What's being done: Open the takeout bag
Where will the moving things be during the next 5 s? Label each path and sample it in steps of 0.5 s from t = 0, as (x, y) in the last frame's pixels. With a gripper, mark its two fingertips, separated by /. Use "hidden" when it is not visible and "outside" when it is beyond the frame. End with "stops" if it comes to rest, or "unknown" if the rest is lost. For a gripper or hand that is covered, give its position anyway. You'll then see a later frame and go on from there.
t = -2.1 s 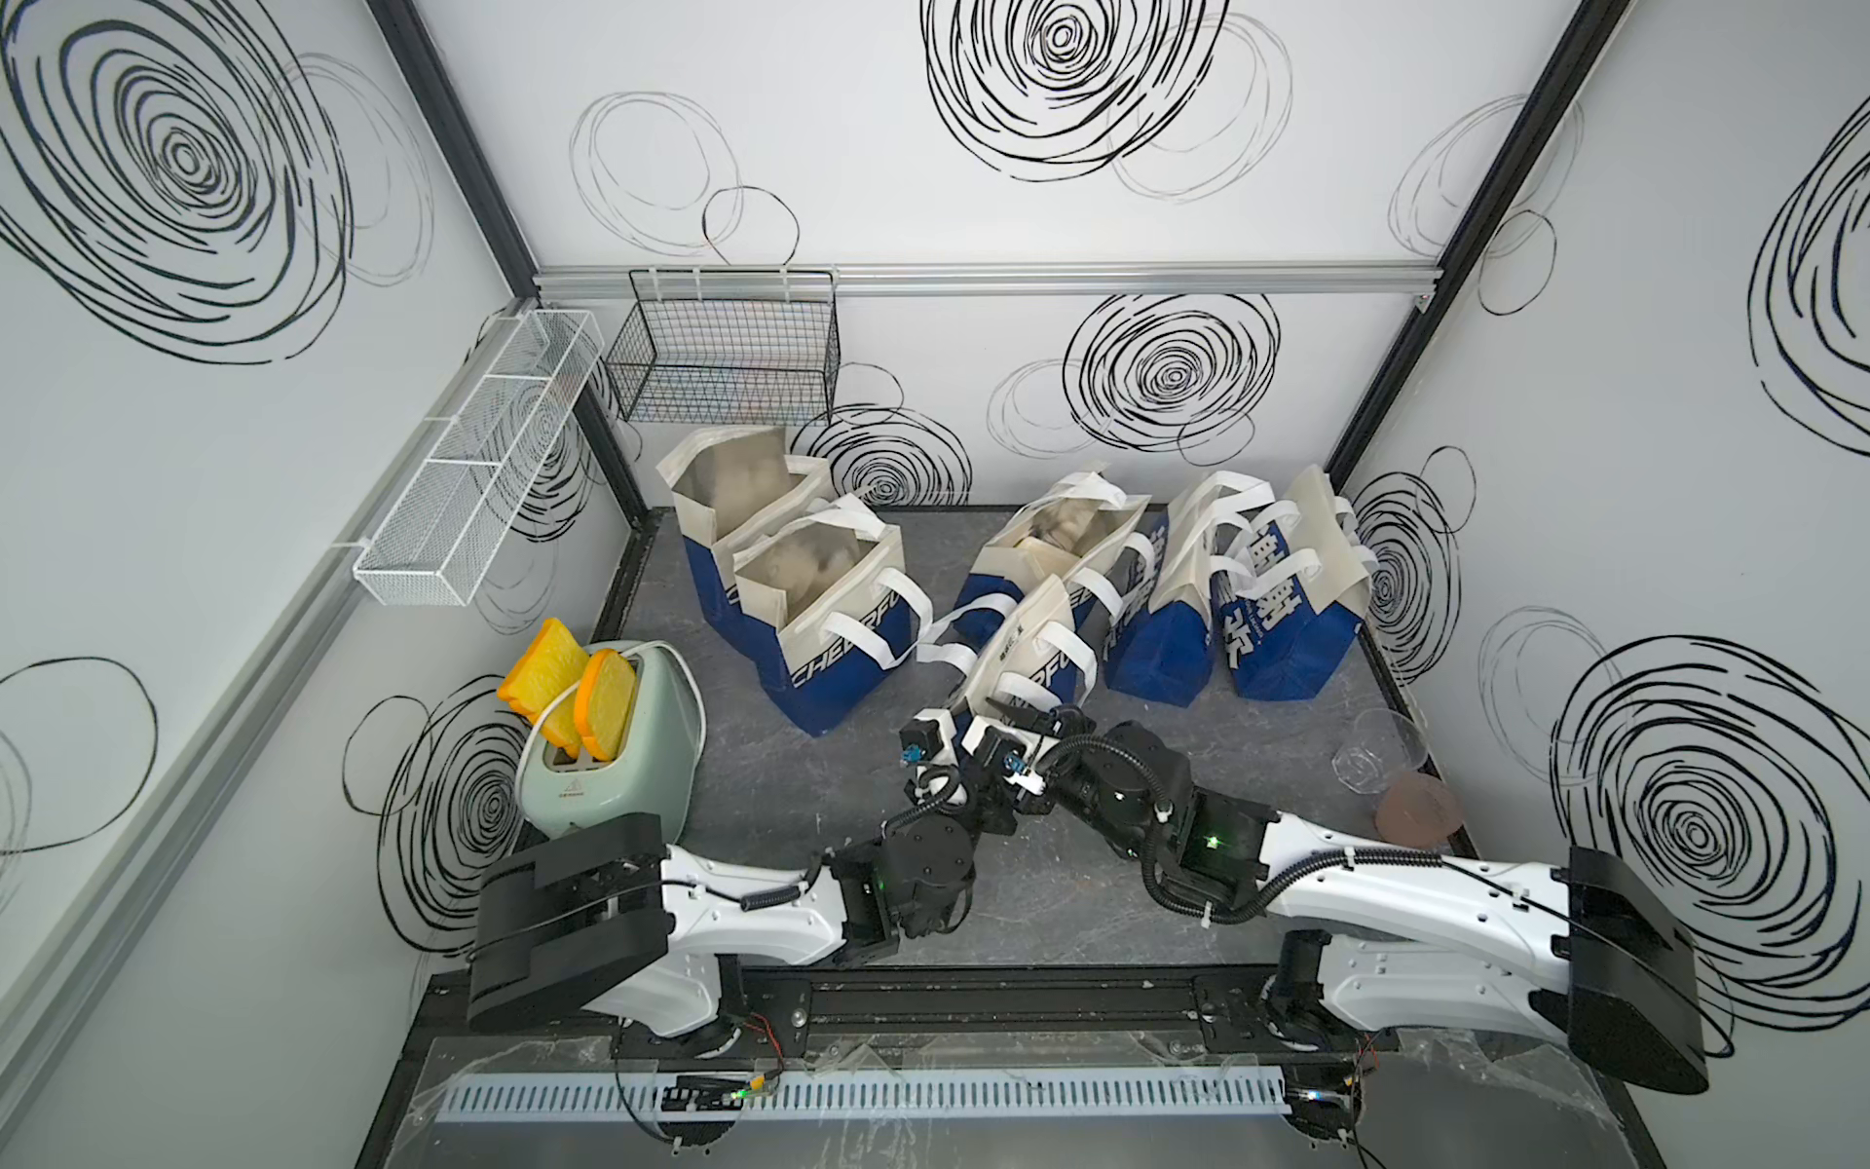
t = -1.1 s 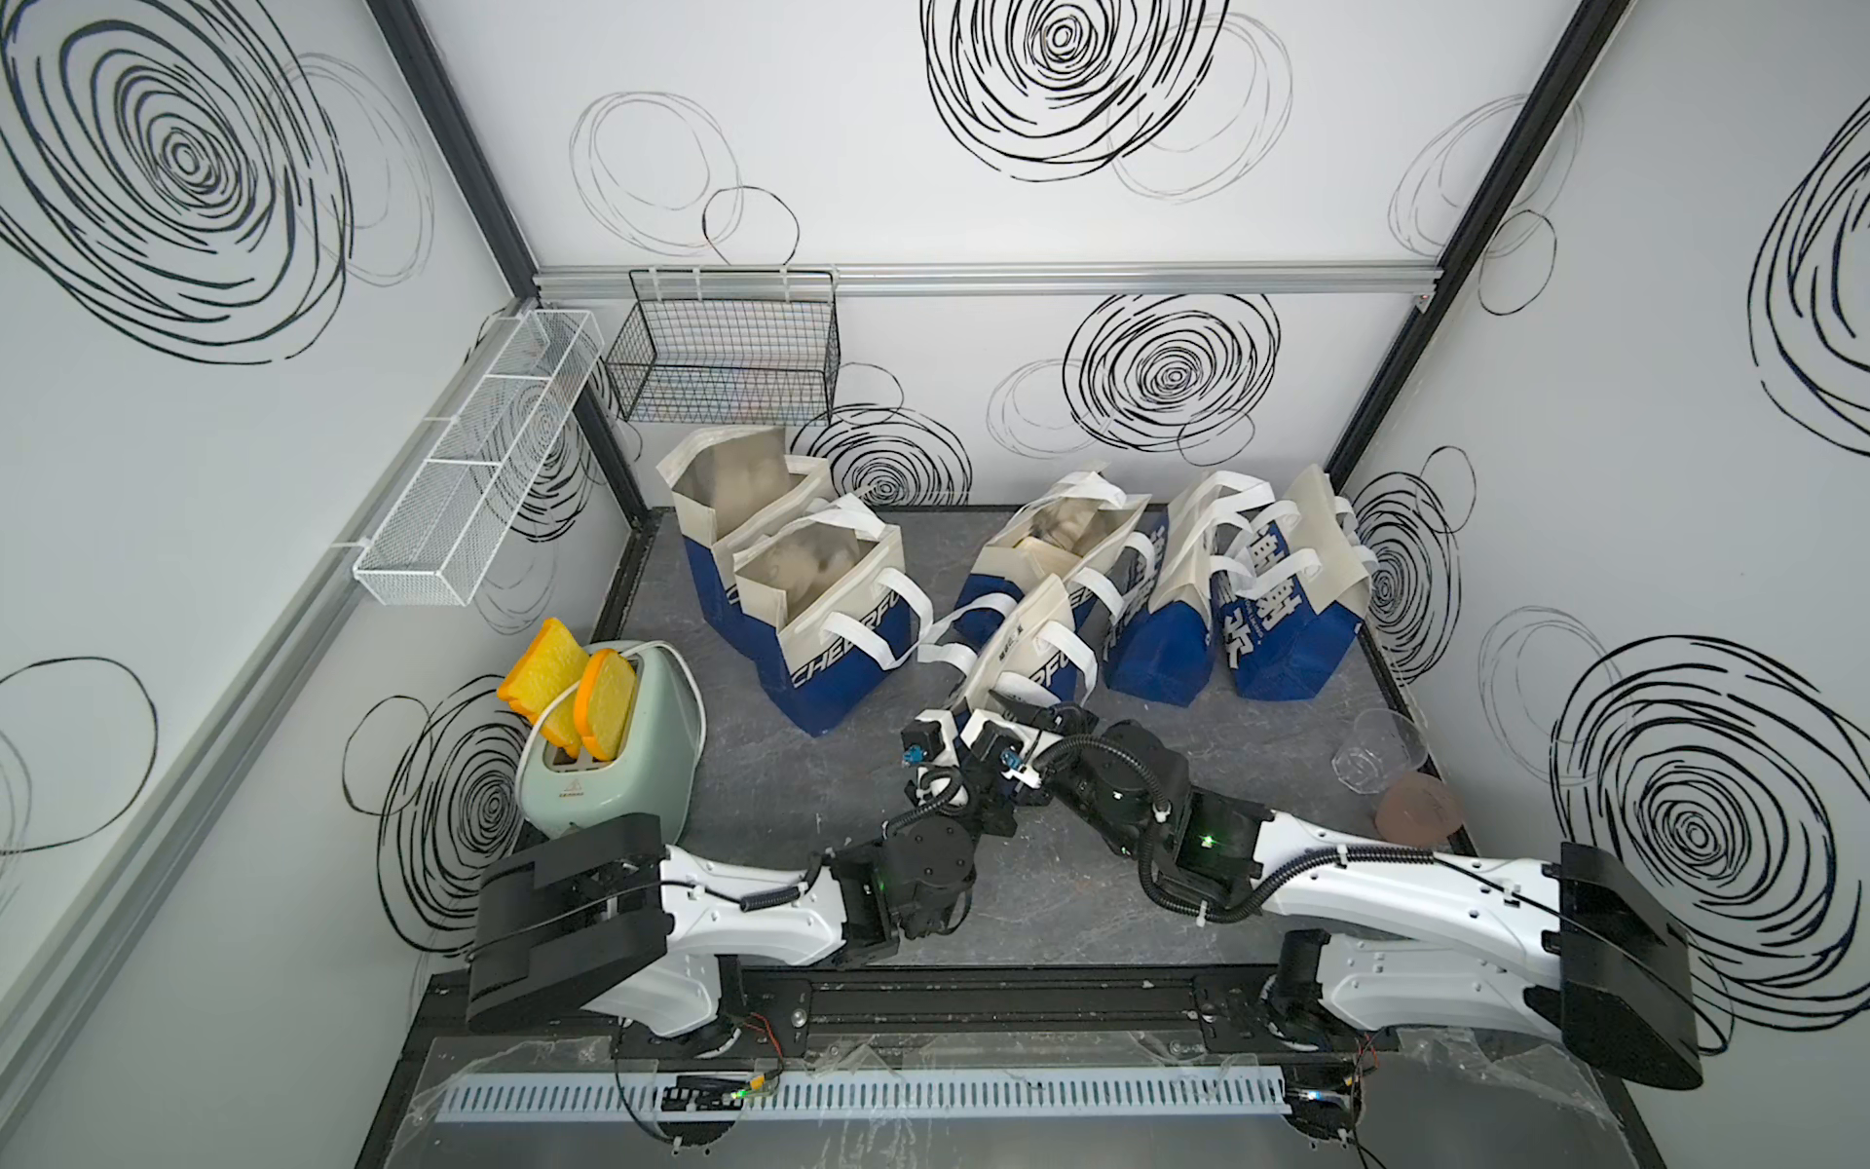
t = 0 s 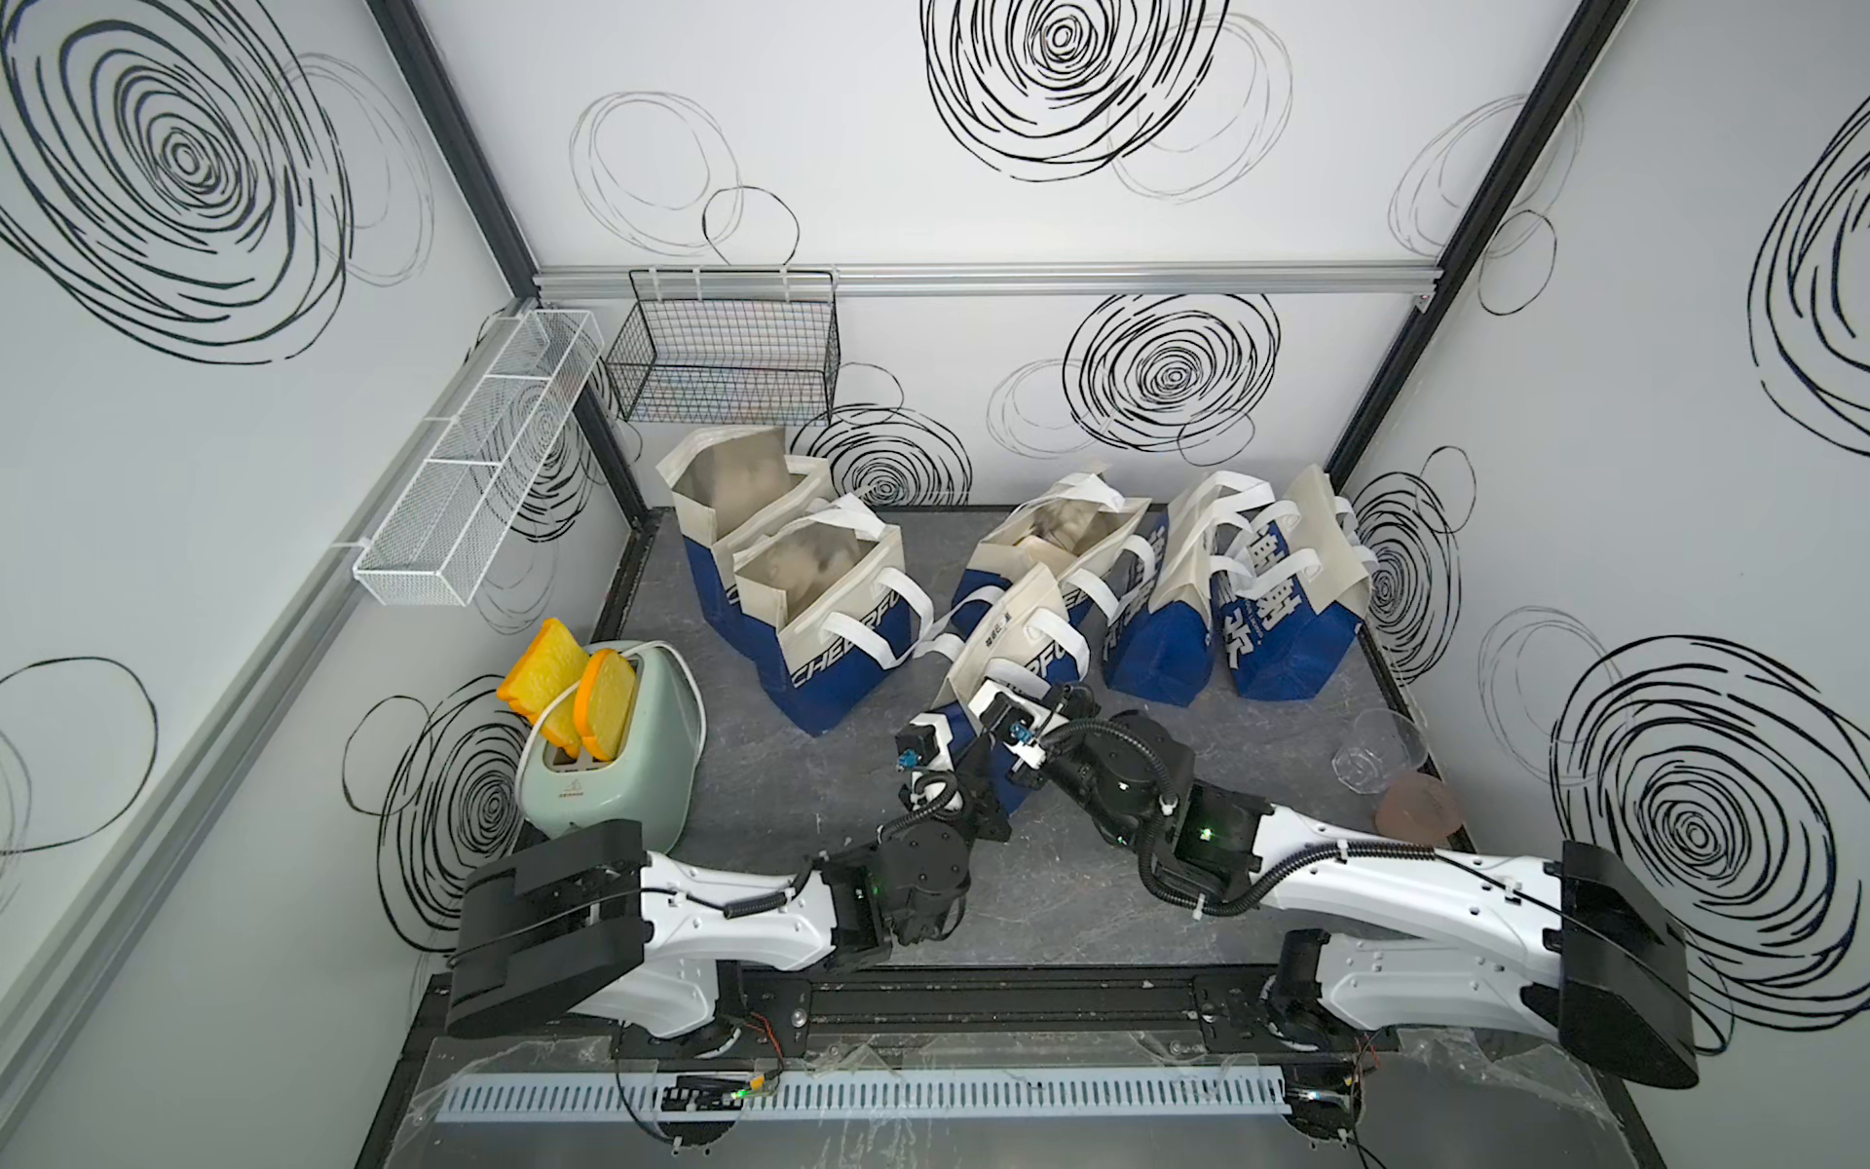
left gripper: (955, 754)/(970, 754) (954, 757)/(969, 757) (953, 761)/(968, 761) (953, 763)/(968, 763) (955, 763)/(970, 763) (953, 763)/(968, 762) (947, 763)/(962, 761) (941, 763)/(955, 760) (925, 763)/(939, 758) (913, 758)/(928, 753) (903, 751)/(917, 748)
right gripper: (988, 684)/(973, 722) (988, 691)/(973, 729) (988, 697)/(973, 735) (988, 698)/(972, 738) (986, 690)/(969, 732) (983, 689)/(966, 730) (978, 688)/(964, 727) (973, 687)/(961, 725) (968, 682)/(959, 720) (986, 664)/(977, 704) (1011, 640)/(1002, 684)

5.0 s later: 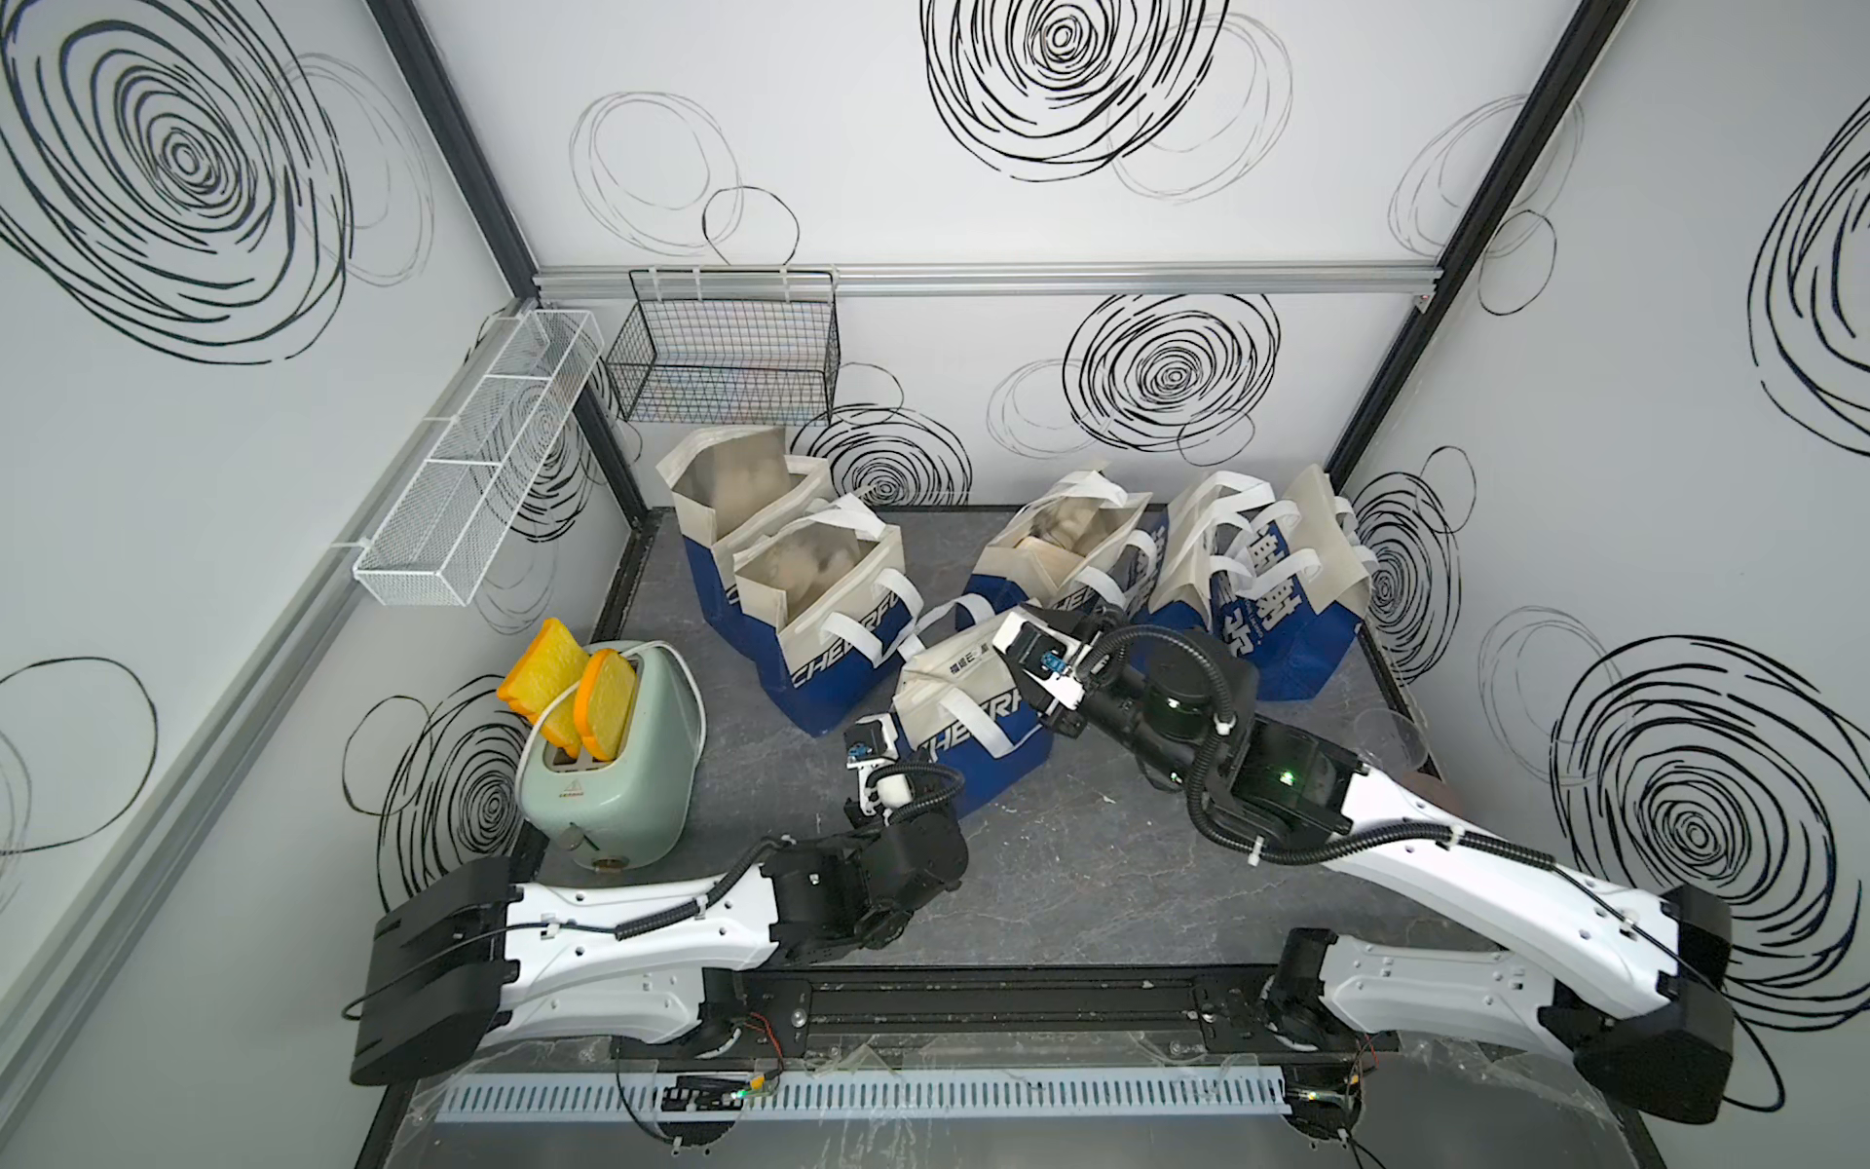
left gripper: (903, 751)/(917, 748) (894, 751)/(909, 748) (894, 751)/(909, 748) (890, 751)/(905, 748) (887, 751)/(901, 748) (884, 750)/(898, 748) (877, 742)/(891, 739) (877, 713)/(892, 710) (880, 700)/(895, 698) stops
right gripper: (1011, 640)/(1002, 684) (991, 678)/(982, 713) (958, 672)/(953, 710) (950, 671)/(947, 707) (941, 670)/(940, 703) (934, 663)/(934, 695) (934, 663)/(934, 690) (945, 658)/(945, 675) (966, 633)/(966, 648) (979, 645)/(977, 660) (974, 655)/(971, 669)

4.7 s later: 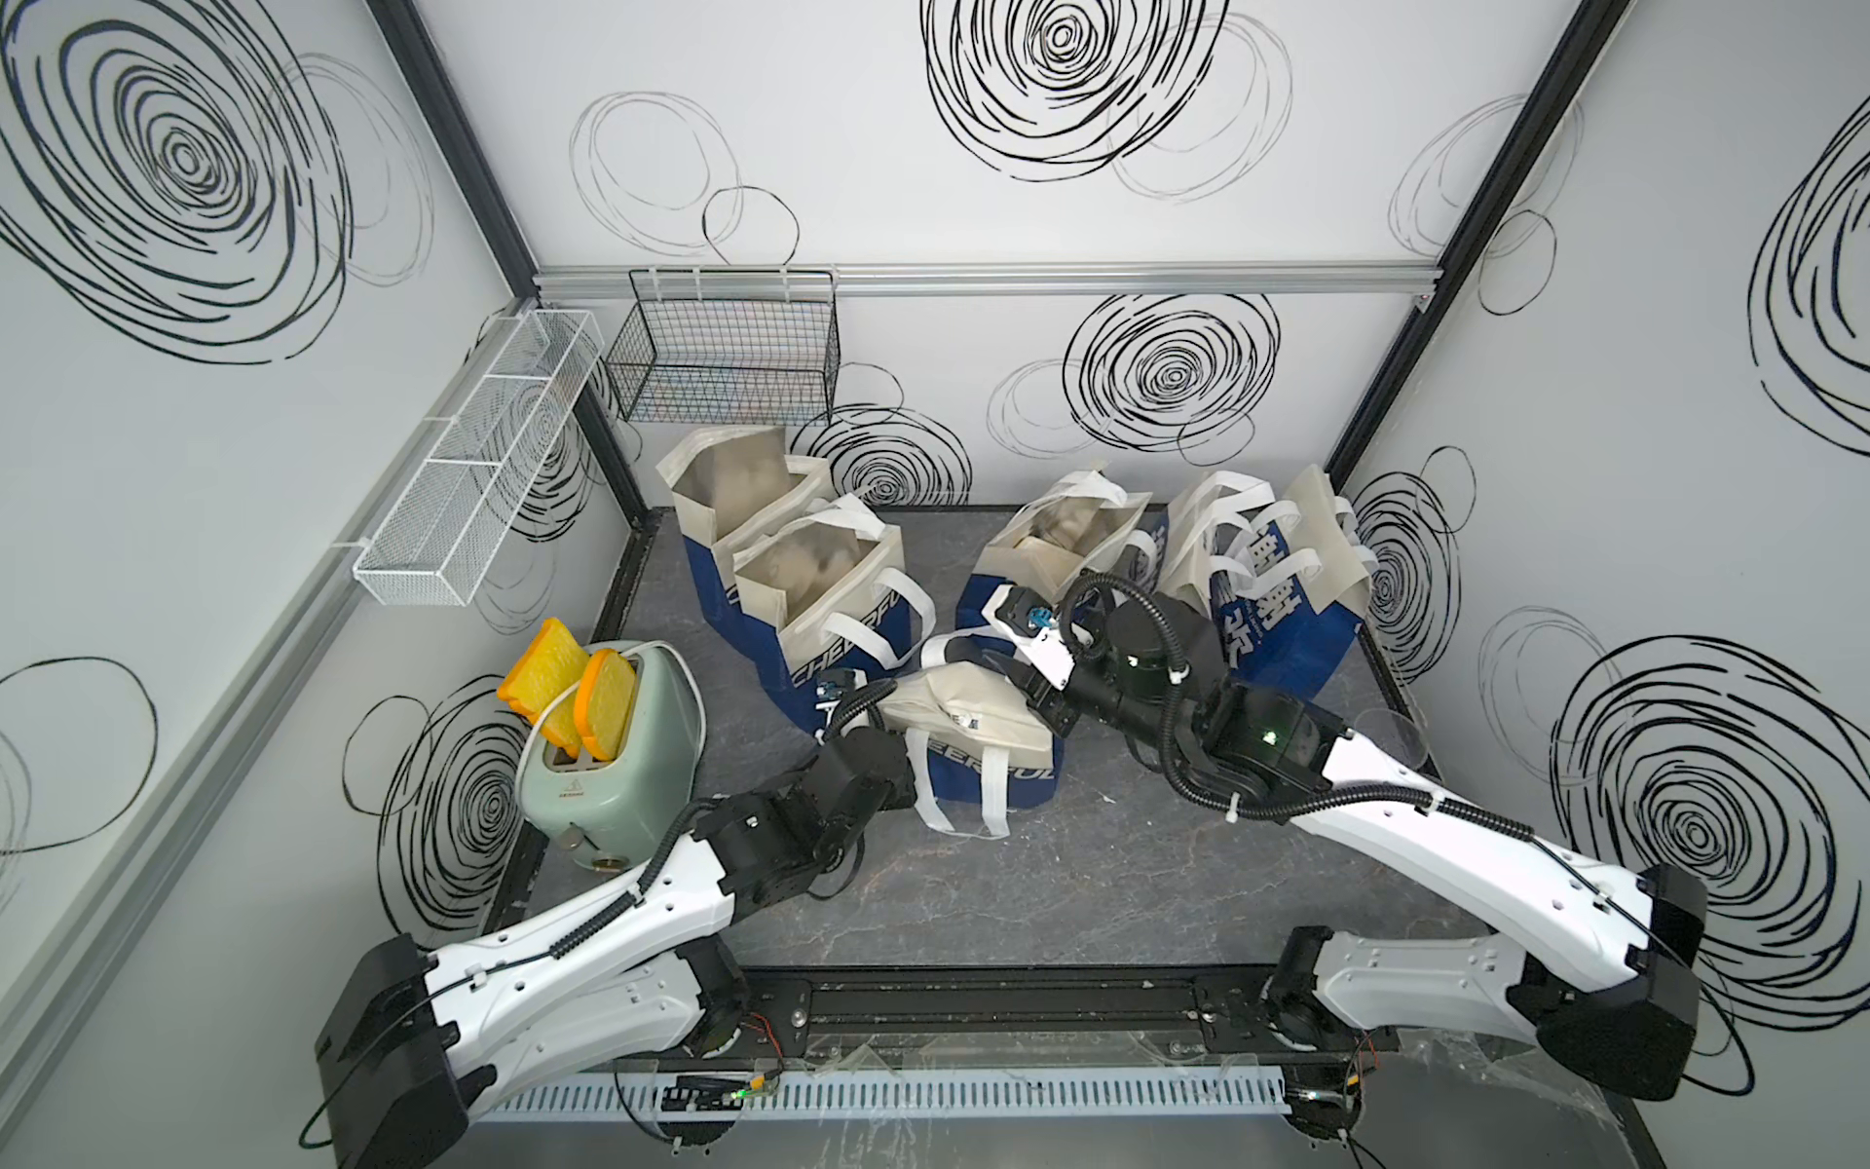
left gripper: (882, 704)/(897, 701) (900, 701)/(912, 704) (902, 705)/(913, 708) (903, 708)/(915, 711) (901, 715)/(913, 717) (900, 720)/(912, 723) (900, 724)/(912, 727) (902, 729)/(914, 732) stops
right gripper: (985, 655)/(982, 669) (967, 655)/(964, 669) (961, 653)/(958, 669) (955, 650)/(953, 667) (957, 647)/(954, 665) (961, 650)/(958, 667) (964, 652)/(961, 669) (978, 647)/(975, 667) (1007, 641)/(1002, 664) (1041, 640)/(1053, 671) (1020, 699)/(1031, 728)

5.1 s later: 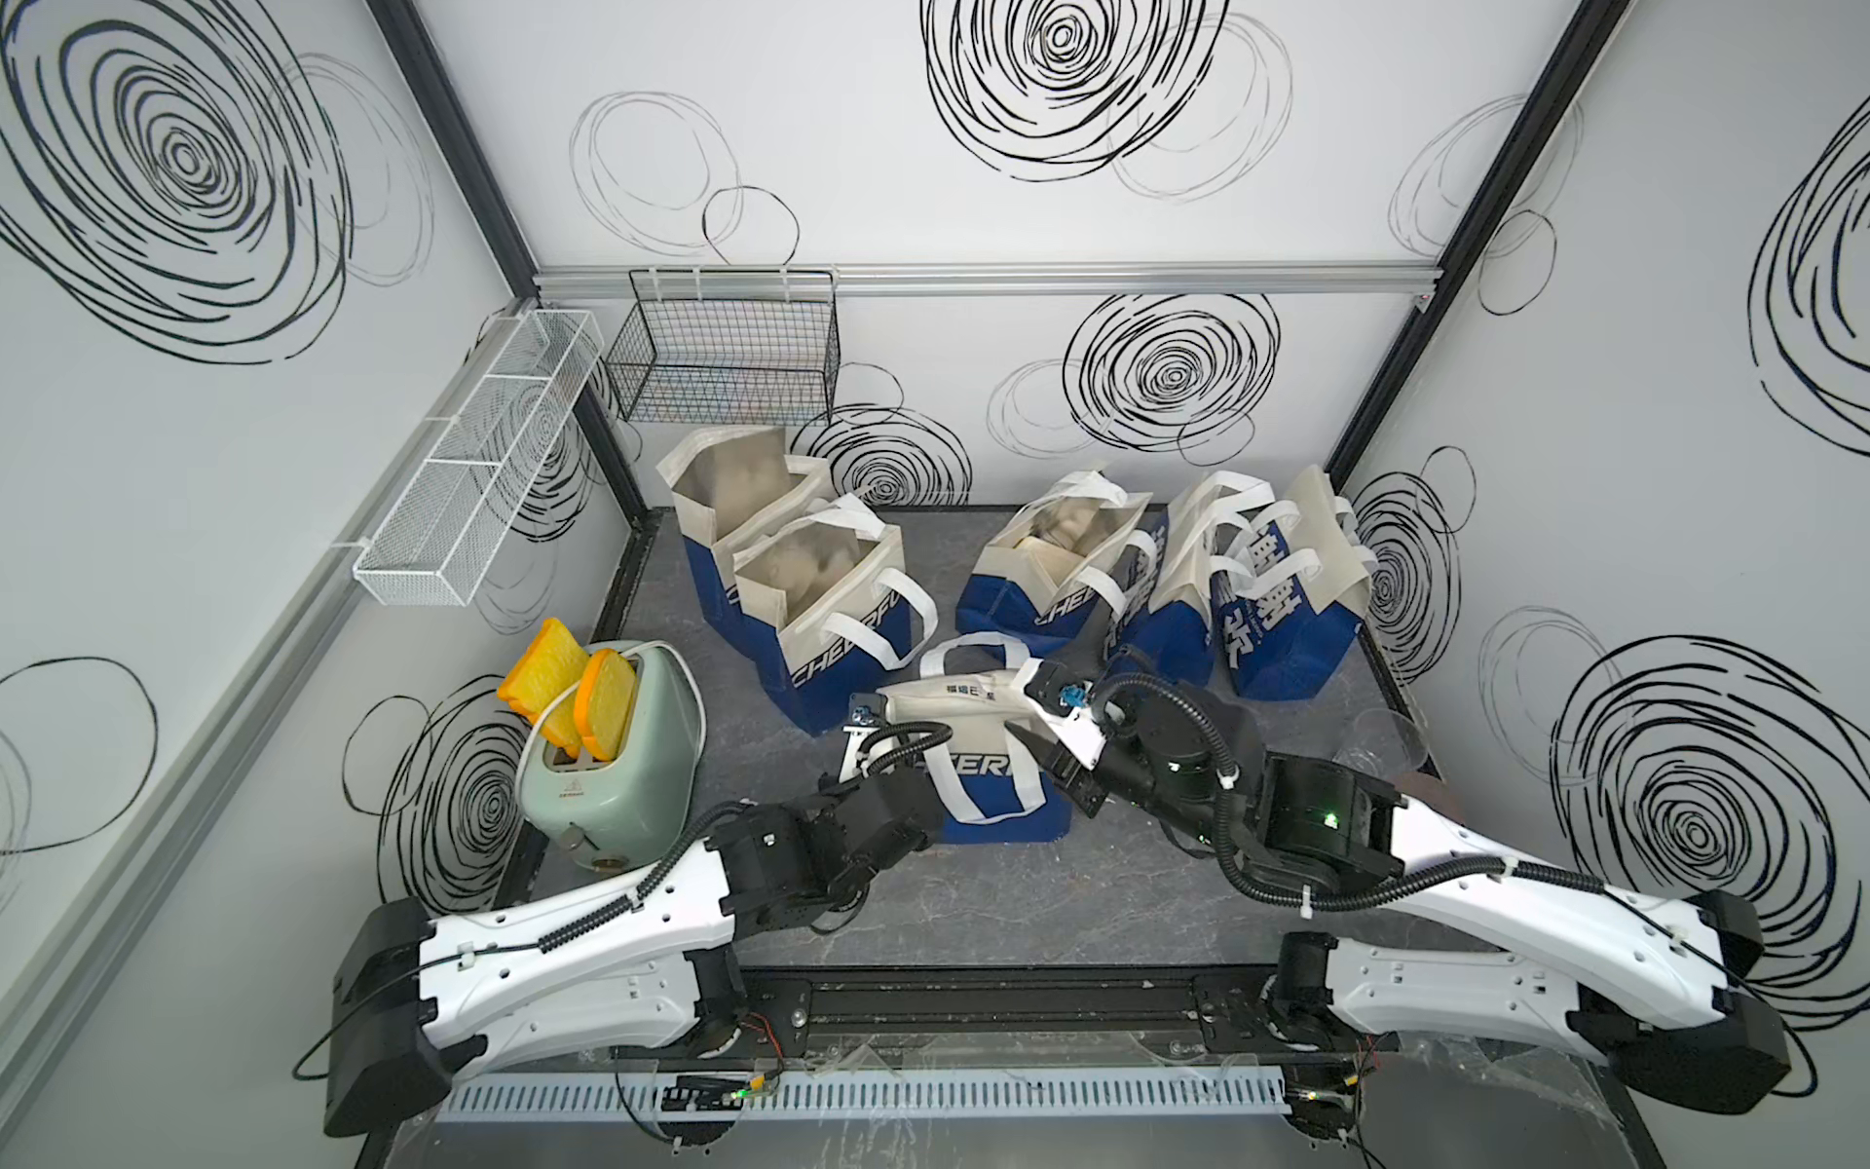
blue and white takeout bag: (973, 748) (979, 757) (979, 754) (982, 743) (985, 735) (979, 731) (960, 722) (937, 720) (949, 708) (1002, 711) (1039, 717)
left gripper: (903, 739)/(915, 742) (915, 745)/(926, 748) (920, 739)/(932, 742) (920, 739)/(932, 742) (913, 737)/(925, 740) (894, 738)/(906, 741) (882, 745)/(894, 748) (862, 745)/(874, 745) (880, 770)/(897, 765) (947, 804)/(983, 803) (979, 817)/(1039, 820)
right gripper: (1008, 719)/(1017, 745) (985, 704)/(991, 734) (979, 696)/(985, 725) (984, 676)/(988, 702) (1004, 655)/(1006, 677) (1037, 641)/(1037, 662) (1017, 656)/(1021, 675) (953, 659)/(964, 678) (1031, 627)/(1043, 670) (1133, 642)/(1157, 706) (1163, 682)/(1185, 744)

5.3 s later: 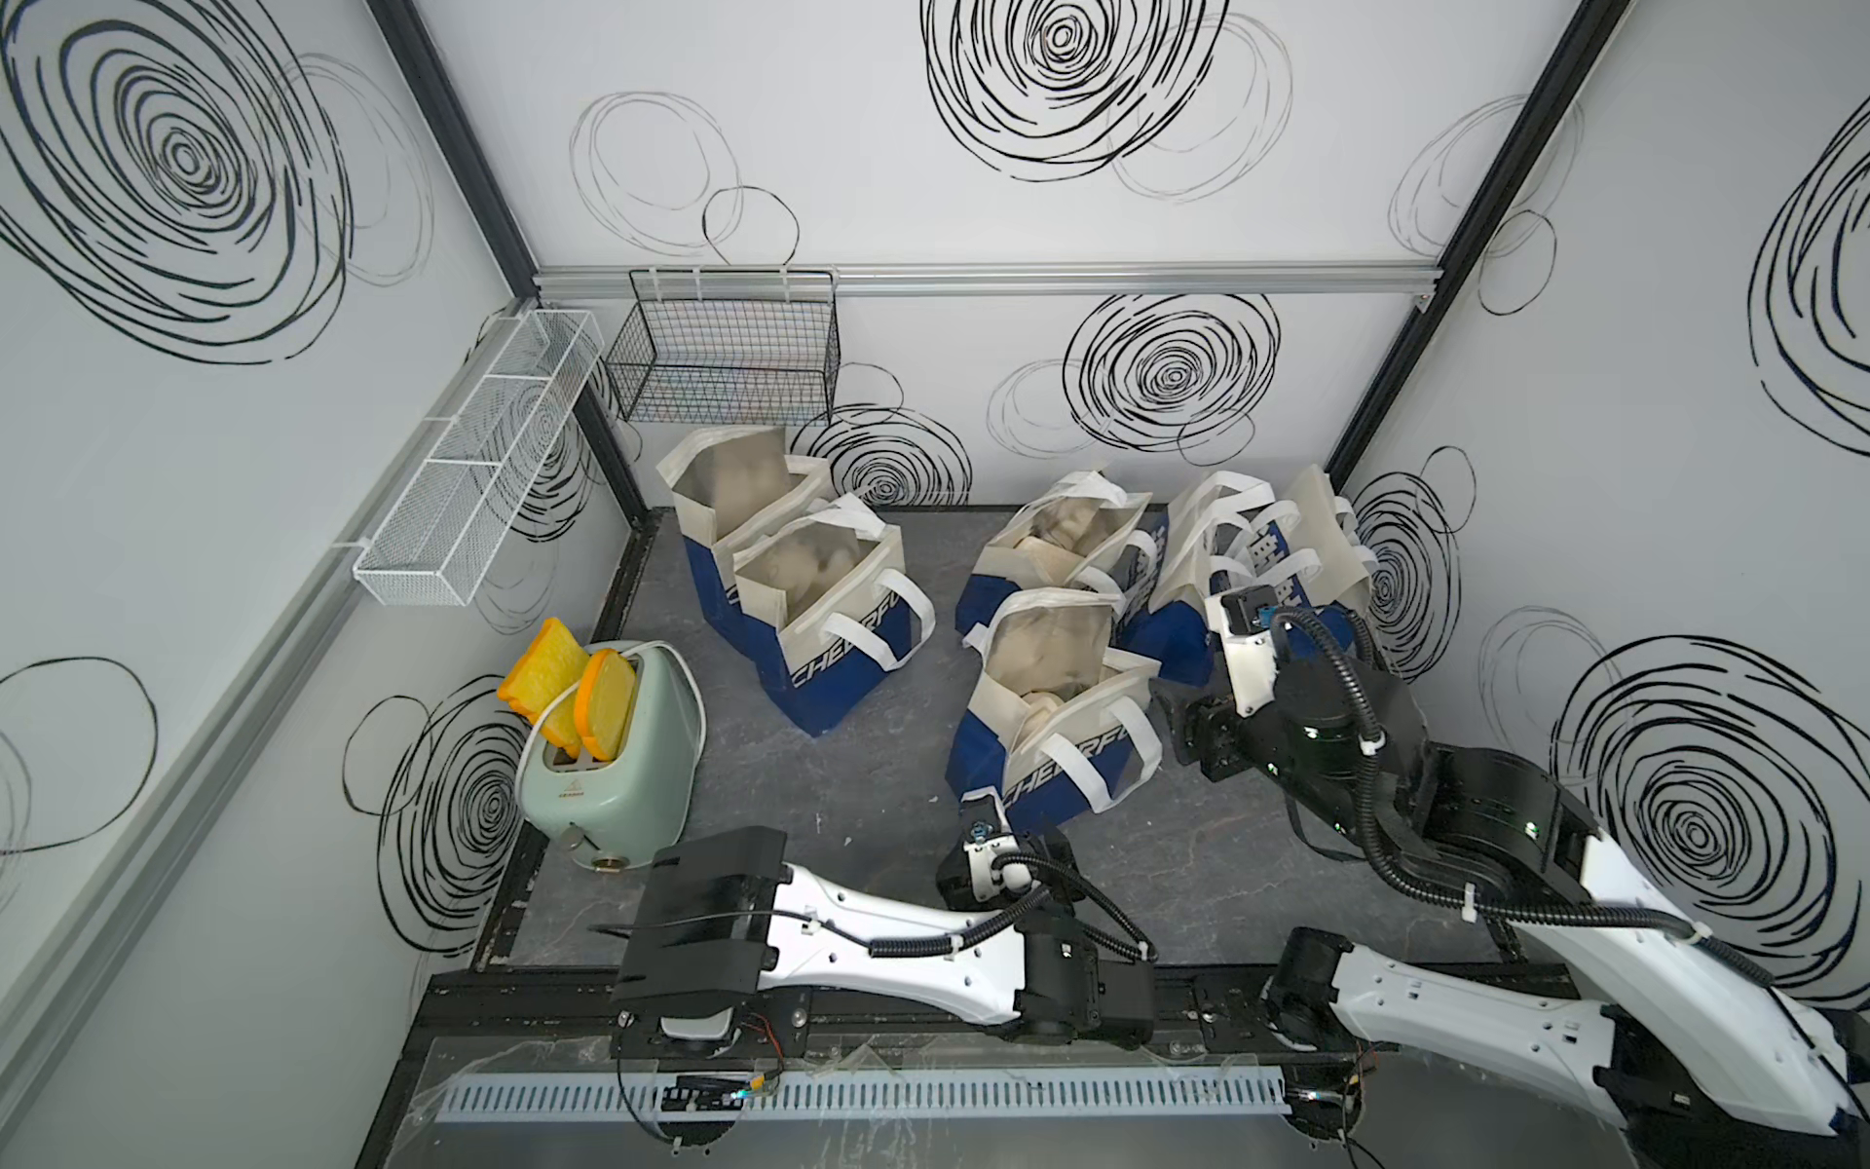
blue and white takeout bag: (1049, 716) (1047, 718) (1040, 716) (1004, 703) (957, 696) (923, 684) stops
left gripper: (979, 818)/(1052, 821) (943, 838)/(961, 878) (913, 857)/(885, 928) (906, 875)/(874, 945) (909, 880)/(874, 948) (909, 880)/(874, 953) (929, 883)/(885, 959) (1002, 900)/(953, 970) (1069, 859)/(1026, 932) (1104, 859)/(1058, 929) (1107, 833)/(1066, 900)
right gripper: (1172, 701)/(1183, 757) (1152, 724)/(1152, 775) (1131, 741)/(1122, 787) (1094, 734)/(1085, 780) (1033, 732)/(1024, 778) (999, 722)/(988, 769) (1008, 722)/(996, 769) (1099, 701)/(1107, 748) (1210, 497)/(1204, 532) (1215, 497)/(1207, 532) (1218, 532)/(1230, 561)

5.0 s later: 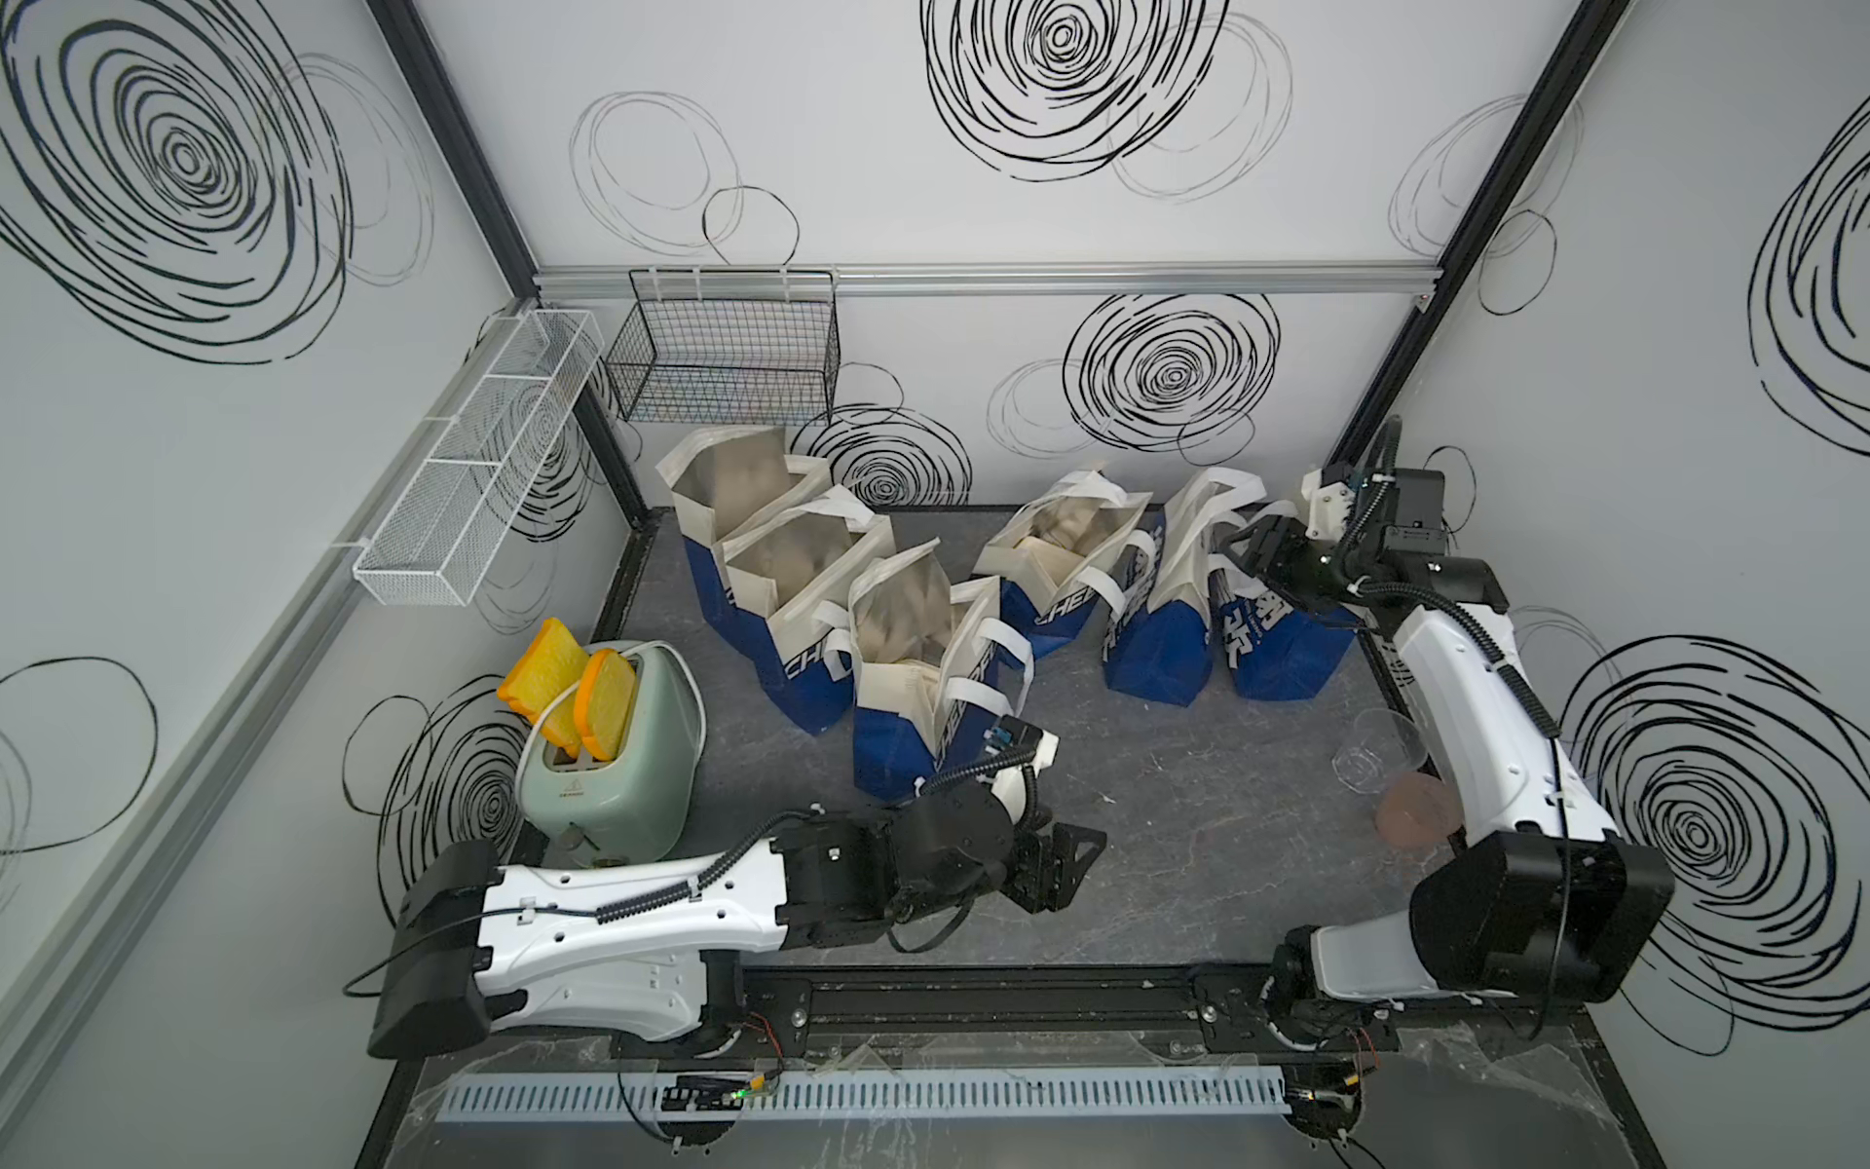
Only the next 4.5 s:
blue and white takeout bag: (1180, 596) (1180, 596) (1180, 596) (1180, 596) (1180, 596) (1179, 595) (1173, 591) (1154, 605) (1105, 683) (1107, 763)
open blue and white takeout bag: (1058, 567) (1058, 567) (1058, 567) (1058, 567) (1058, 567) (1058, 567) (1058, 567) (1048, 565) (1011, 558) (1005, 558)
left gripper: (1107, 833)/(1066, 900) (1192, 742)/(1166, 810) (1236, 687)/(1283, 704) (1221, 646)/(1268, 659) (1206, 616)/(1251, 627) (1203, 613)/(1237, 621) (1192, 613)/(1209, 618) (1153, 637)/(1167, 640) (1080, 728)/(1095, 730) (1043, 810)/(1058, 812)
right gripper: (1218, 532)/(1230, 561) (1274, 549)/(1277, 608) (1385, 690)/(1379, 777) (1378, 726)/(1376, 818) (1366, 753)/(1372, 848) (1358, 763)/(1367, 860) (1356, 766)/(1368, 863) (1335, 769)/(1358, 864) (1240, 766)/(1294, 851) (1189, 760)/(1253, 836)

